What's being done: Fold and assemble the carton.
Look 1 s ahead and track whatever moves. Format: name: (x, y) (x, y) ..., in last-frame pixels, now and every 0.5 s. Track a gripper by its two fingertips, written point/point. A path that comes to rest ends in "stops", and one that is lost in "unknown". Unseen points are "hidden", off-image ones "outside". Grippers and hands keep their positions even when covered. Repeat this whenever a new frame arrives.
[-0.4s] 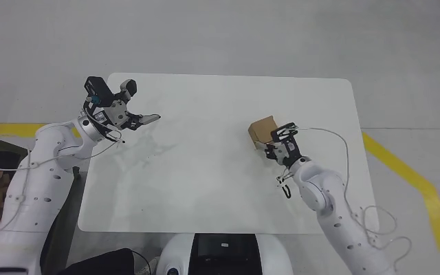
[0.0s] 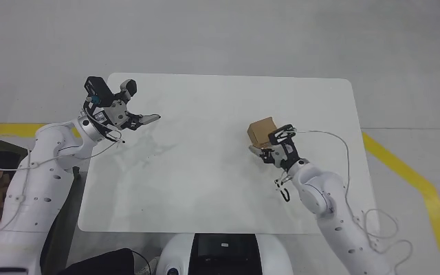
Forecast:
robot's right gripper: (248, 149)/(280, 132) (258, 157)/(288, 132) (295, 131)/(330, 118)

